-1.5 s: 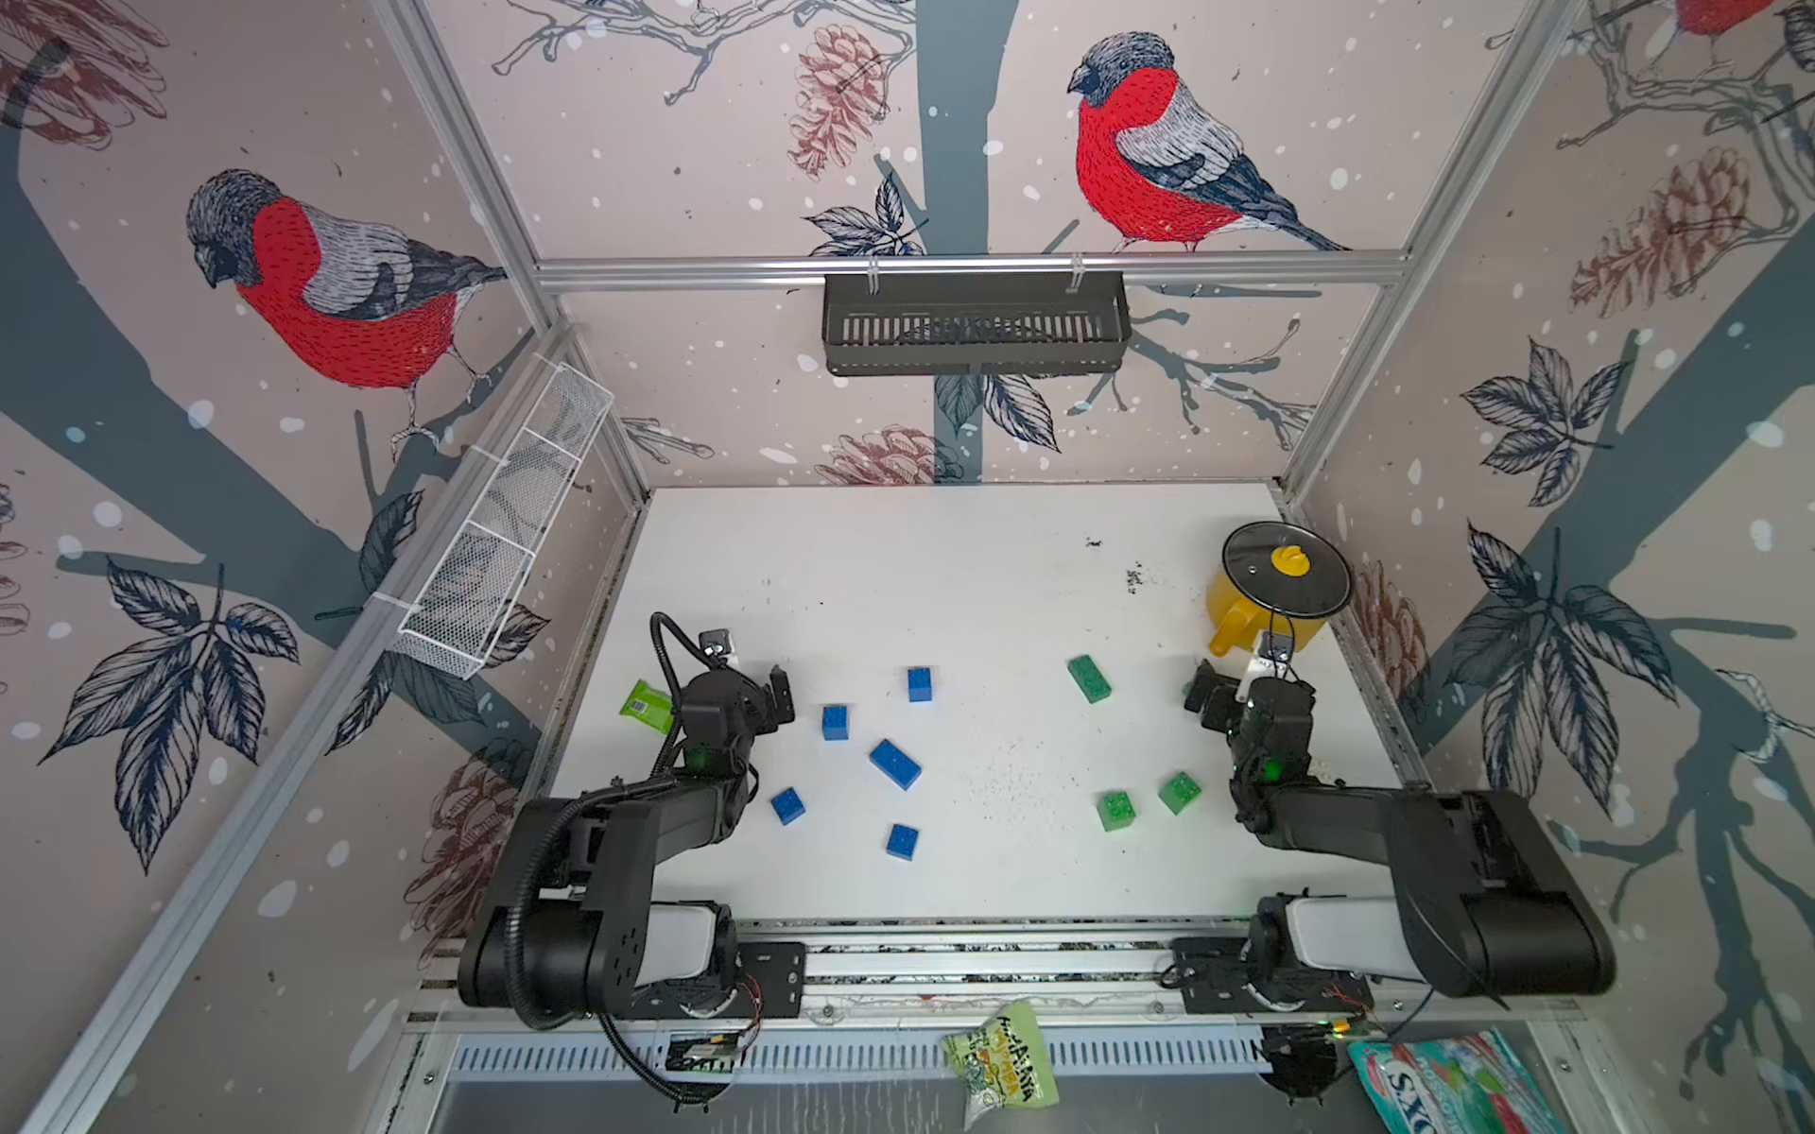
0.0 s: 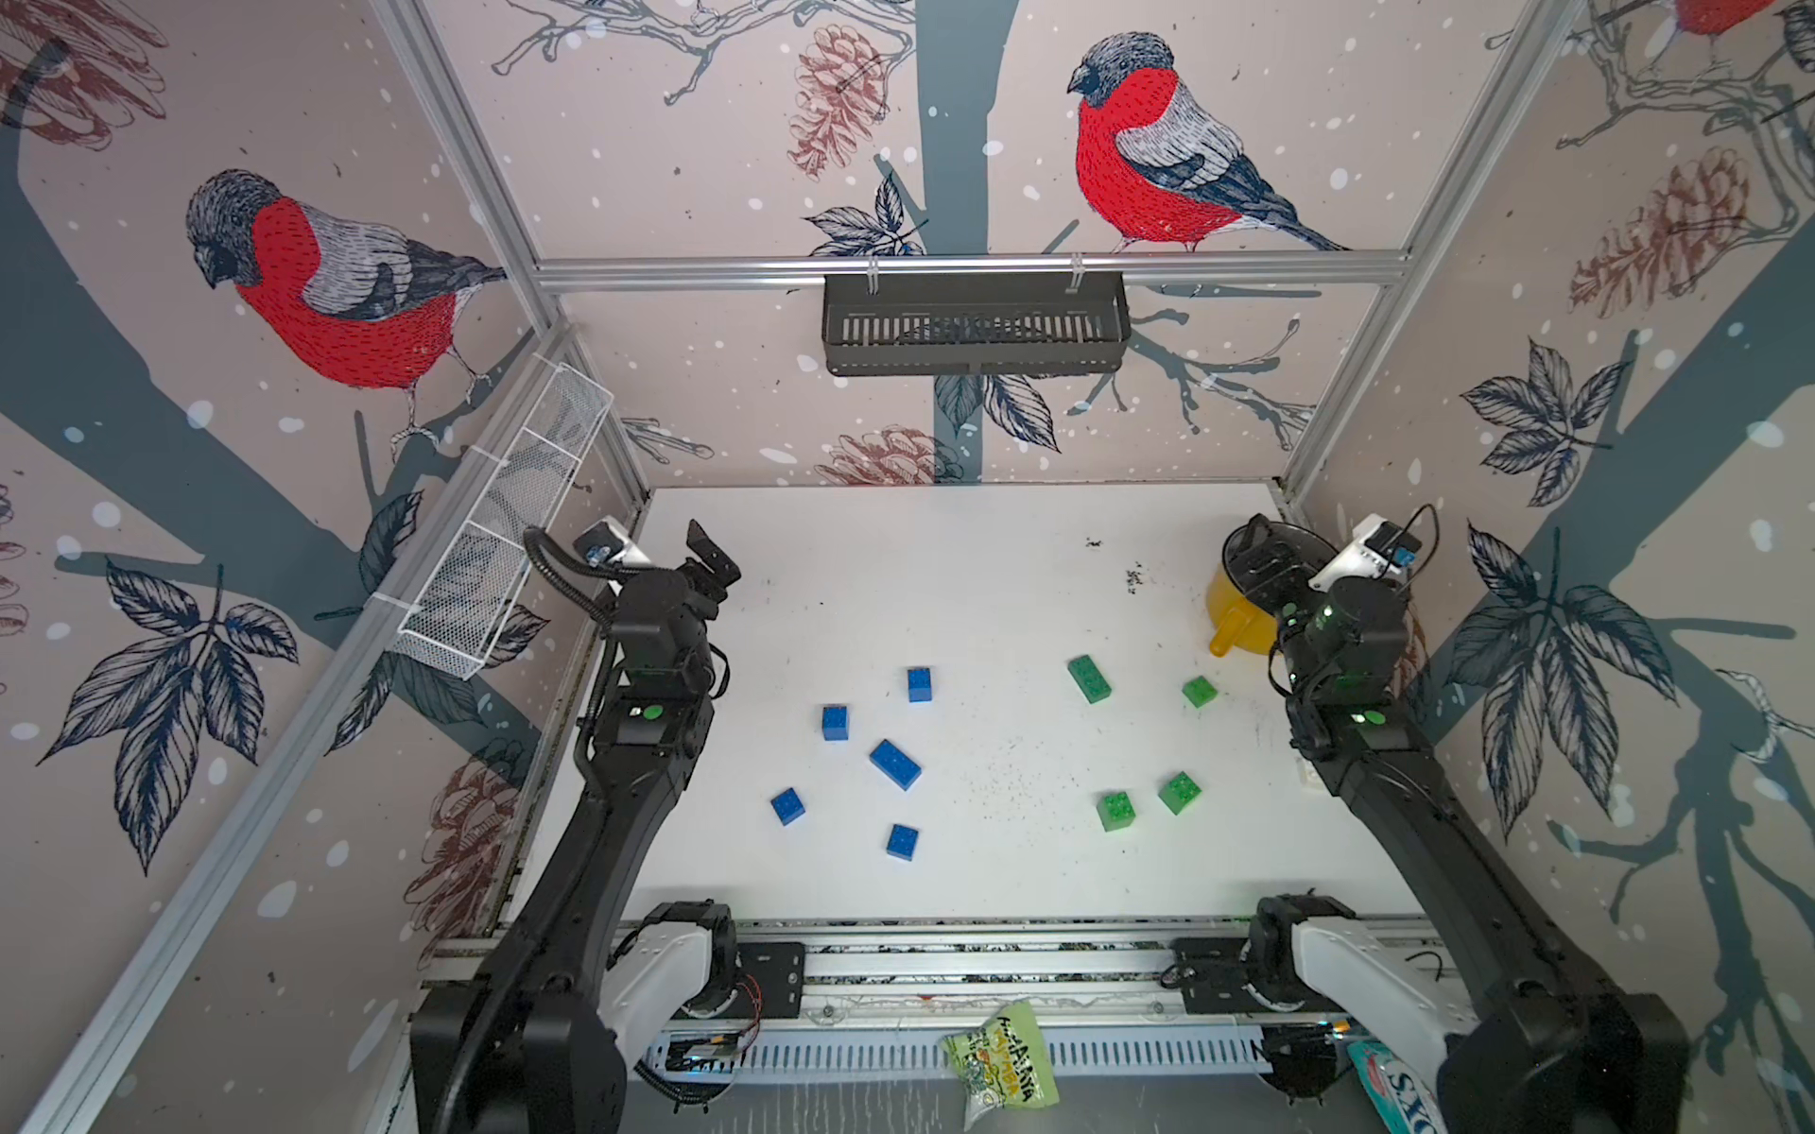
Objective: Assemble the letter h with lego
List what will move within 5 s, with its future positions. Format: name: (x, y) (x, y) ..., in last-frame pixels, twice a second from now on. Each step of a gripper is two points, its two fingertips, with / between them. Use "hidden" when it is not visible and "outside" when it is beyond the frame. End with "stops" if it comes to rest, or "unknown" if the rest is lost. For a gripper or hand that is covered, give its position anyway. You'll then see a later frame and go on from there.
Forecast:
robot's left gripper: (626, 568)/(695, 525) (682, 620)/(745, 582) (760, 656)/(822, 631) (790, 693)/(852, 680) (803, 714)/(854, 706) (808, 720)/(850, 715) (814, 720)/(846, 717) (819, 715)/(842, 713) (826, 702)/(849, 700) (829, 705)/(853, 704) (818, 699)/(864, 696)
robot's right gripper: (1257, 516)/(1315, 557) (1120, 563)/(1189, 583) (1052, 619)/(1125, 621) (1016, 659)/(1091, 648) (1001, 674)/(1076, 658) (988, 681)/(1062, 662) (969, 692)/(1043, 670) (955, 703)/(1027, 679) stops

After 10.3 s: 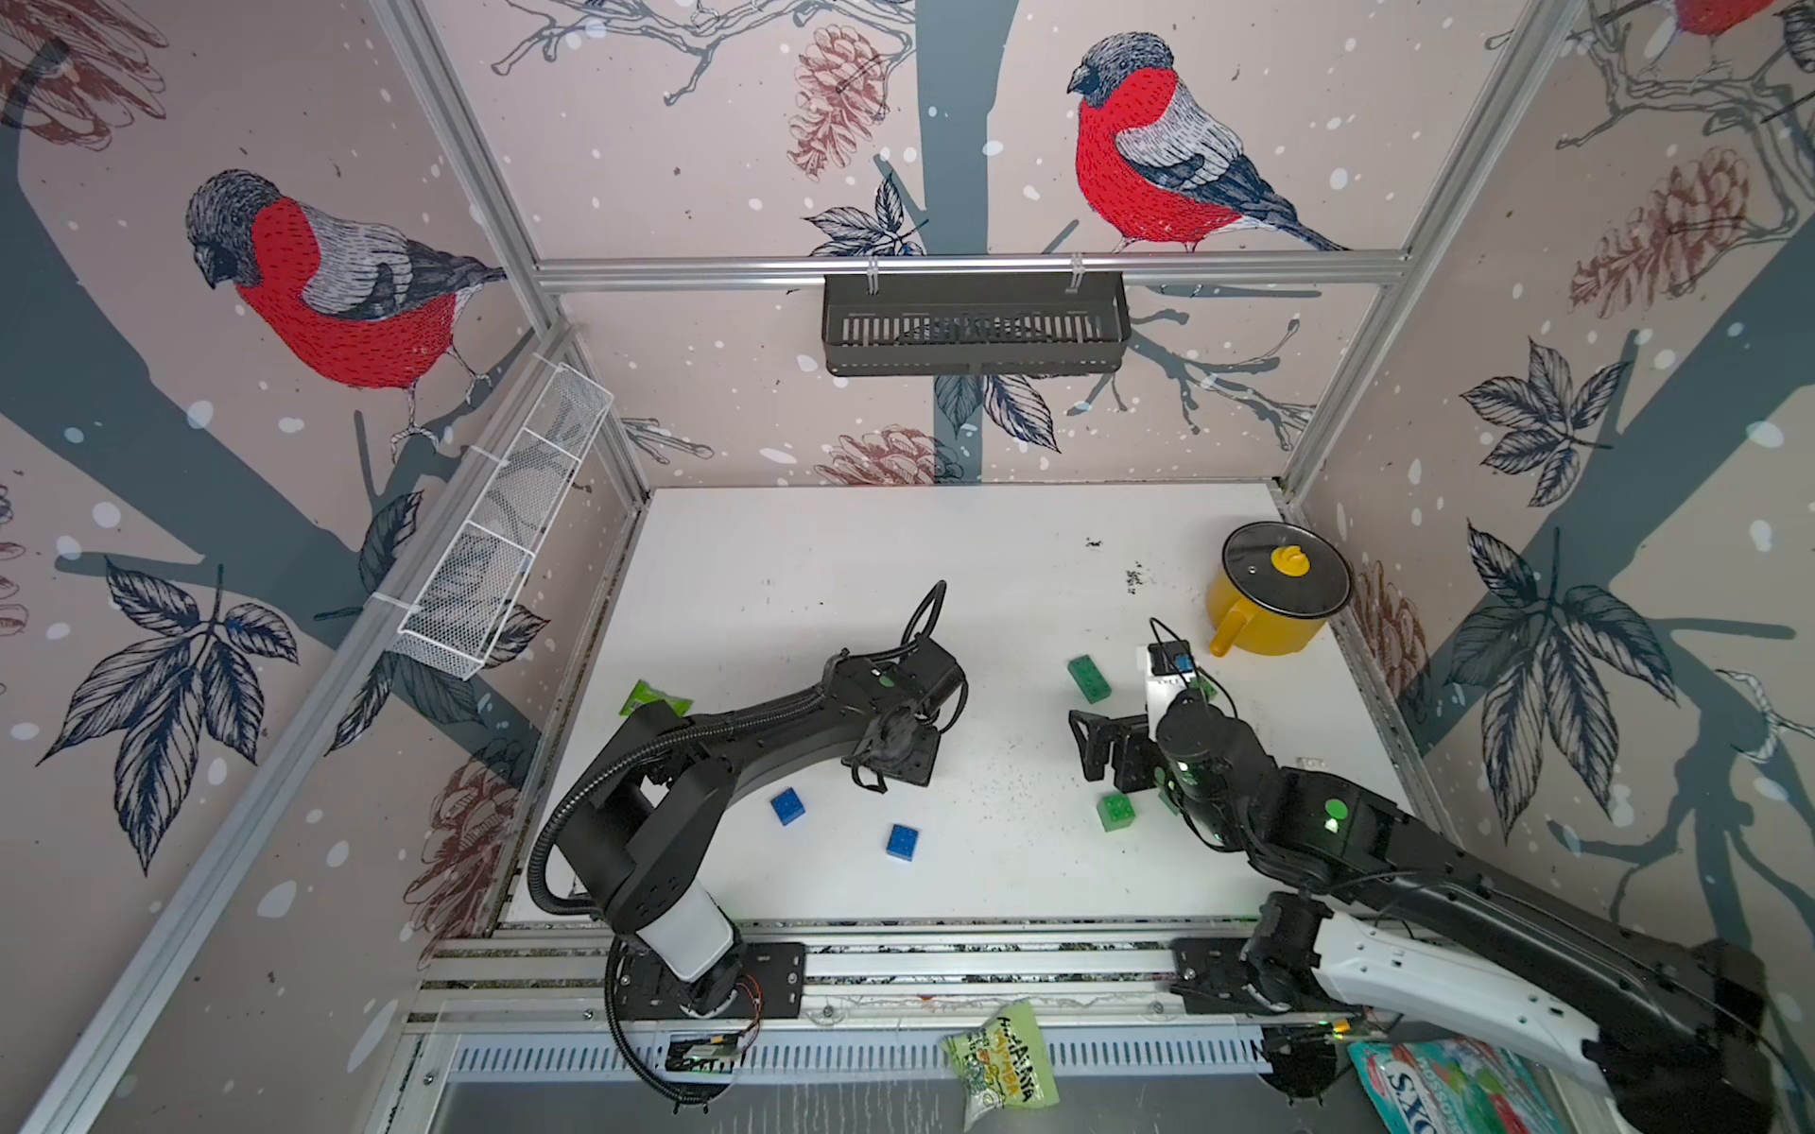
long blue lego brick: hidden hidden hidden hidden hidden (848, 700) (848, 700) (858, 690) (871, 677) (885, 668) (895, 673)
small blue lego brick: hidden (837, 714) (837, 714) (837, 714) (837, 714) (837, 714) (837, 714) (847, 703) (860, 689) (873, 679) (880, 684)
robot's left gripper: (873, 756)/(919, 768) (855, 721)/(902, 730) (828, 689)/(875, 692) (821, 691)/(867, 692) (826, 696)/(871, 696) (828, 699)/(873, 699) (829, 699)/(874, 700) (829, 701)/(874, 701) (836, 671)/(882, 671) (864, 665)/(910, 664) (871, 670)/(916, 669)

